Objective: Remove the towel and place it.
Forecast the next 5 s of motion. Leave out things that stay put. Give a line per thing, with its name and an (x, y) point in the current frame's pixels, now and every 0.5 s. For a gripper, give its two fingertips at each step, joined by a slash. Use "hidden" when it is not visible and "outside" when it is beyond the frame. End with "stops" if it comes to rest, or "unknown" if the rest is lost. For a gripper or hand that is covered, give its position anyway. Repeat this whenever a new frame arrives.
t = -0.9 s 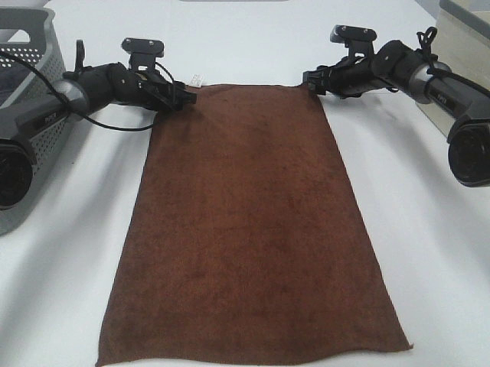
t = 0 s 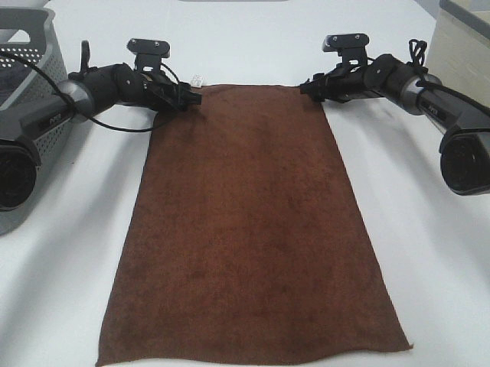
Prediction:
left gripper: (201, 98)/(198, 102) (188, 96)/(185, 100) (190, 77)/(186, 82) (182, 34)/(166, 38) (160, 14)/(126, 11) outside outside outside outside outside outside
right gripper: (300, 87)/(304, 92) (301, 89)/(305, 92) (303, 71)/(308, 77) (318, 34)/(334, 40) (340, 23)/(373, 21) outside outside outside outside outside outside

